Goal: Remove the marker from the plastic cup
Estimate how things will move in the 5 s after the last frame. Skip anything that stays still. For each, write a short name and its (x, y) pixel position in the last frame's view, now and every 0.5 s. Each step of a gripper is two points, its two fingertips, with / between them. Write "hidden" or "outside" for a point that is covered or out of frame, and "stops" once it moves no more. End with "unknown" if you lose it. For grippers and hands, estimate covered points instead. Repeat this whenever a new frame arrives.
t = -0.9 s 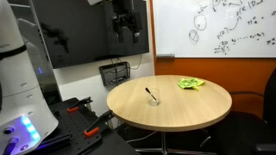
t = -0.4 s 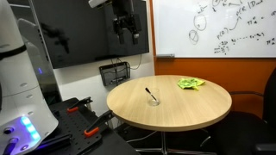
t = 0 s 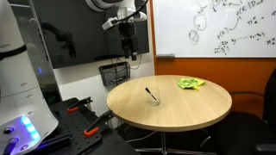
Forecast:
black and white marker: (151, 94) (151, 94) (151, 94) (151, 94) (151, 94) (151, 94) (152, 93) (150, 76) (162, 75) (178, 86) (185, 95)
gripper: (135, 60)/(128, 58) (144, 76)/(141, 71) (152, 85)/(150, 81) (152, 89)/(152, 87) (151, 93)/(151, 91) (150, 94)/(150, 92) (151, 92)/(151, 91) (148, 76)/(148, 76) (157, 69)/(157, 68) (175, 86)/(175, 85) (181, 94)/(182, 93)

